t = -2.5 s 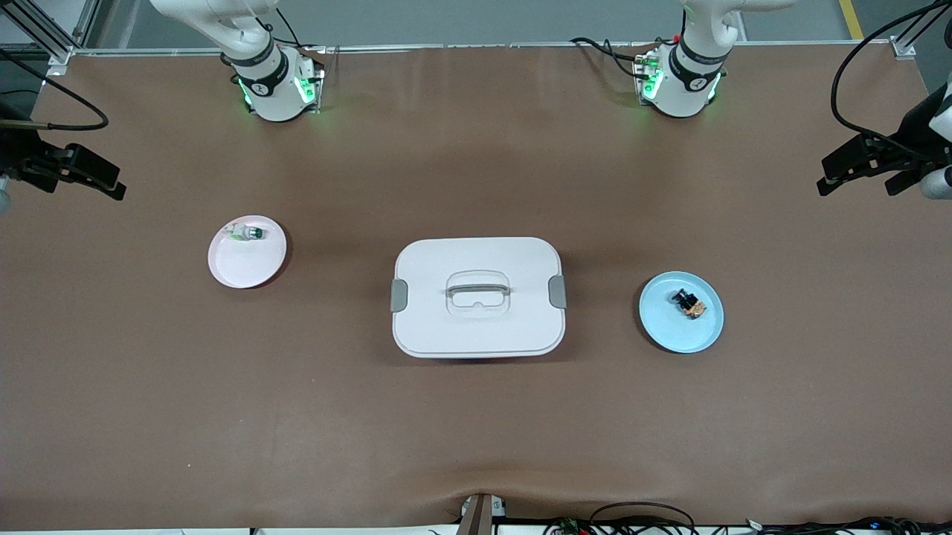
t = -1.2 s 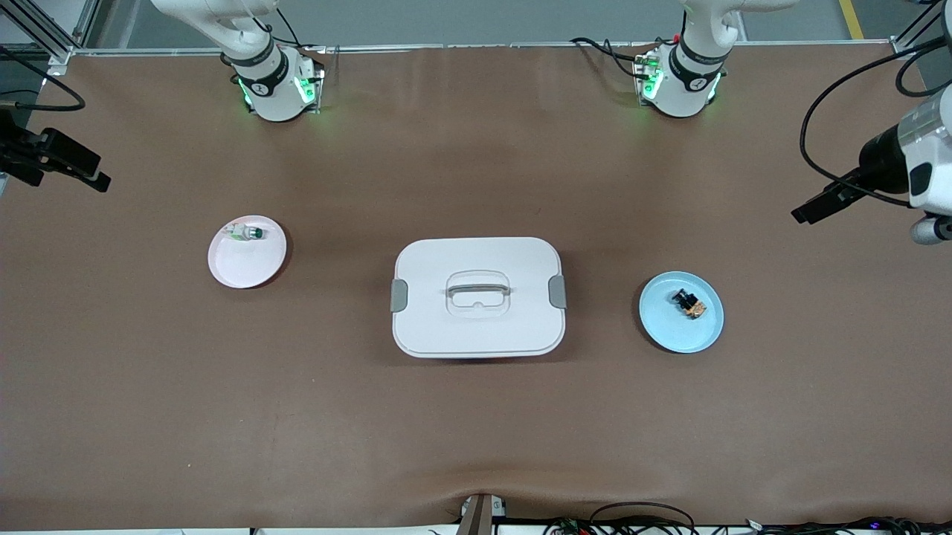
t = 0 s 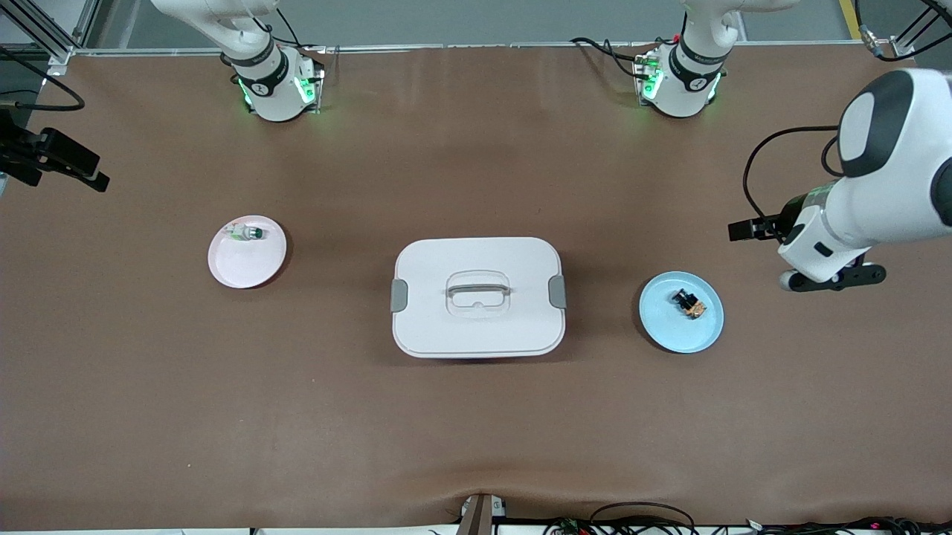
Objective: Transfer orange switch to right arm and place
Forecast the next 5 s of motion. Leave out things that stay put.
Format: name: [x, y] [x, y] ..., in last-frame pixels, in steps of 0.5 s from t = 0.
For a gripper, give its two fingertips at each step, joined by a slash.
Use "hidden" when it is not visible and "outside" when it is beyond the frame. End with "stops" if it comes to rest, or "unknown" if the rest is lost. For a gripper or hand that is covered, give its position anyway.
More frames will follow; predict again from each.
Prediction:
robot's left gripper: [735, 234]/[787, 227] [727, 245]/[779, 253] [710, 253]/[756, 273] [684, 245]/[727, 267] [691, 253]/[729, 282] [692, 259]/[724, 289] [688, 270]/[719, 299] [682, 286]/[713, 314] [673, 291]/[703, 319] stops

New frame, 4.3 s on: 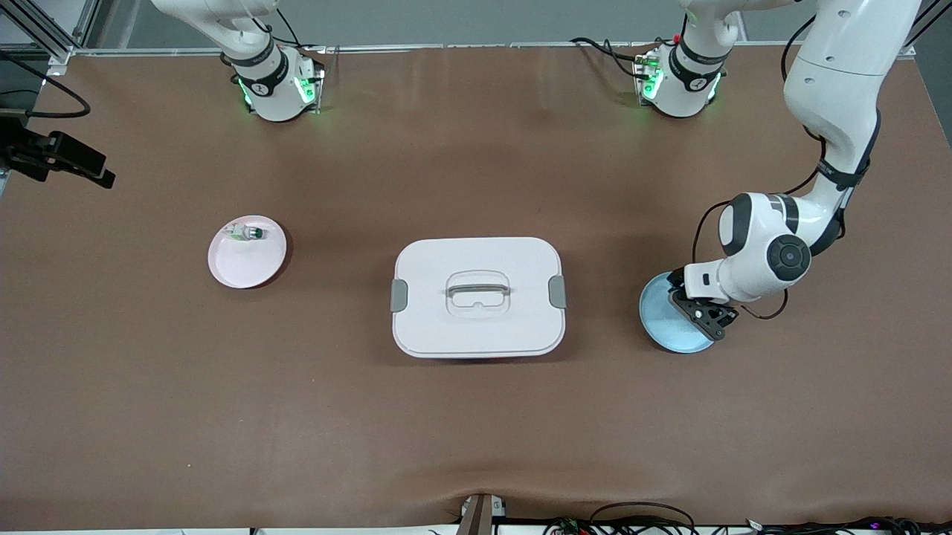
orange and black switch: hidden hidden hidden hidden hidden [681, 245] [654, 238] [617, 233] [576, 219] [516, 194] [441, 165]
robot's left gripper: [672, 291]/[702, 318] [672, 292]/[700, 318] [675, 297]/[697, 318] [680, 293]/[702, 313] [689, 270]/[716, 289] [683, 256]/[715, 271] [653, 248]/[686, 247] [607, 247]/[634, 231] [575, 250]/[582, 216] [508, 227]/[510, 190] [432, 195]/[436, 158]
robot's right gripper: [49, 175]/[109, 181] [49, 175]/[110, 181] [50, 175]/[111, 181] [51, 176]/[111, 181] [54, 176]/[114, 181] [61, 177]/[120, 182] [64, 177]/[122, 182] [78, 183]/[134, 187] [88, 186]/[142, 189] [137, 202]/[180, 199] [225, 195]/[261, 185]

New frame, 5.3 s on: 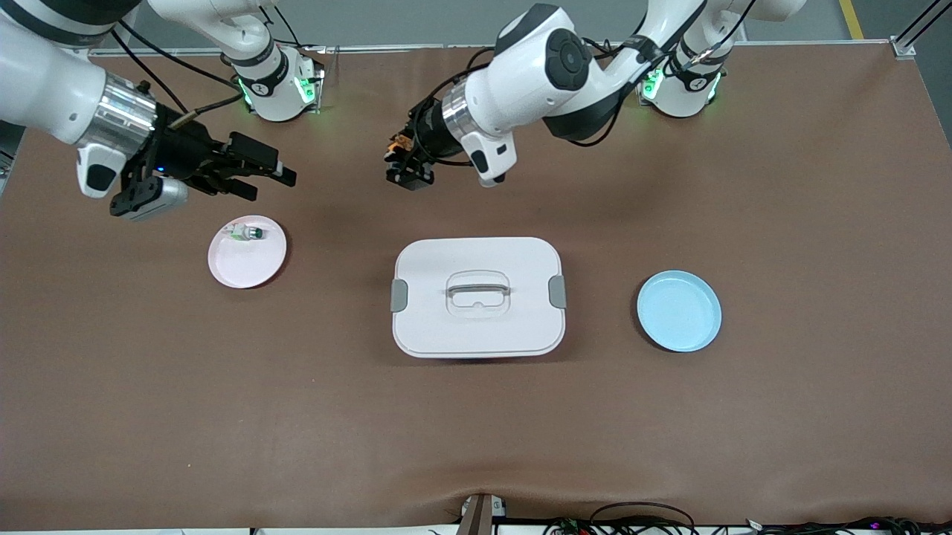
orange and black switch: [396, 150] [383, 148] [371, 146] [359, 144] [359, 144] [359, 144] [359, 144] [359, 144] [359, 144] [344, 157] [305, 180]
robot's left gripper: [392, 178]/[397, 143] [368, 174]/[374, 139] [355, 176]/[362, 143] [353, 174]/[360, 141] [353, 174]/[360, 142] [353, 174]/[360, 142] [353, 175]/[360, 142] [353, 175]/[360, 142] [353, 175]/[360, 142] [356, 183]/[367, 141] [377, 207]/[385, 164]
robot's right gripper: [257, 195]/[294, 181] [285, 175]/[320, 161] [305, 145]/[341, 130] [324, 149]/[360, 137] [331, 156]/[366, 146] [337, 158]/[372, 148] [350, 157]/[383, 147] [367, 156]/[380, 151] [367, 156]/[380, 152] [360, 159]/[373, 154] [298, 180]/[311, 169]

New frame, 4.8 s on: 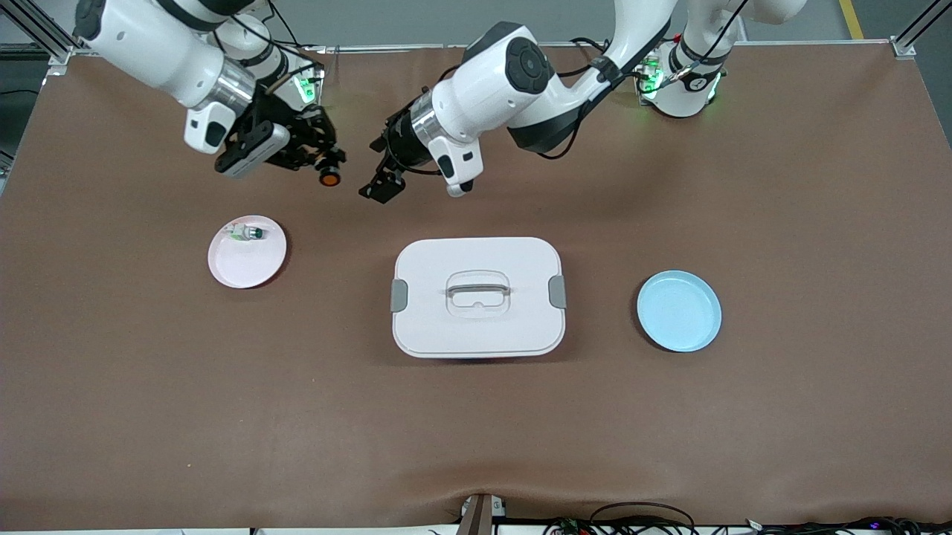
orange and black switch: [327, 172] [278, 190] [237, 207] [239, 220] [242, 233] [242, 240] [247, 244] [254, 247] stops
robot's left gripper: [363, 193]/[372, 150] [410, 224]/[418, 183] [492, 257]/[497, 219] [556, 269]/[569, 235] [631, 279]/[659, 253] [699, 278]/[740, 268] [756, 260]/[803, 256] [800, 247]/[854, 244] [830, 239]/[888, 235] [829, 245]/[887, 241] [822, 249]/[880, 246]
robot's right gripper: [332, 168]/[345, 159] [262, 195]/[274, 182] [221, 217]/[230, 202] [214, 238]/[220, 224] [232, 245]/[237, 232] [225, 252]/[229, 239] [238, 252]/[241, 240] [246, 254]/[249, 242] [243, 266]/[250, 242] [236, 268]/[243, 232] [212, 263]/[218, 223]

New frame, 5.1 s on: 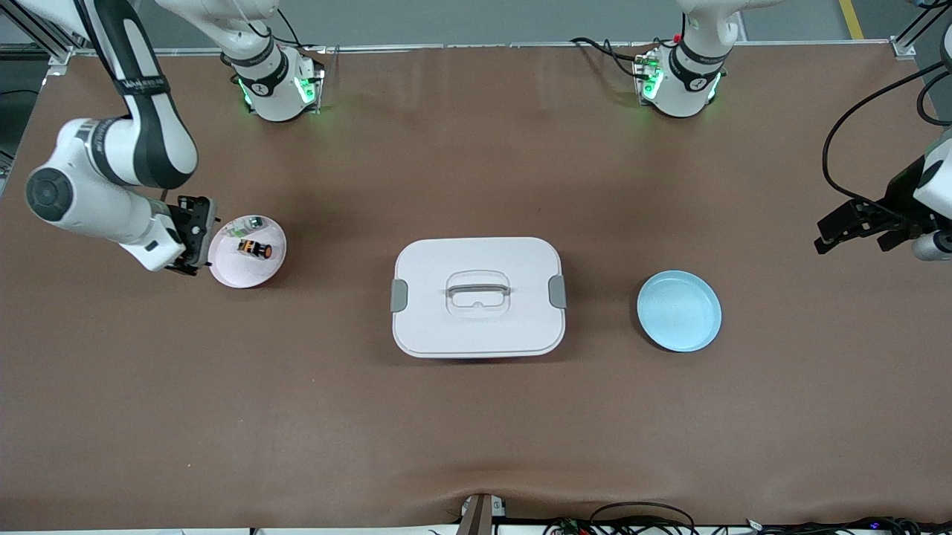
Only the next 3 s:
robot's left gripper: [821, 249]/[879, 246] [813, 252]/[871, 249] [812, 251]/[870, 248] [810, 250]/[869, 248] [817, 219]/[877, 217] [811, 209]/[871, 206] [810, 209]/[870, 206]
robot's right gripper: [207, 262]/[215, 222] [154, 241]/[179, 201] [119, 235]/[156, 201] [54, 229]/[106, 202] [41, 217]/[101, 200] [53, 206]/[114, 199] [46, 193]/[109, 186]

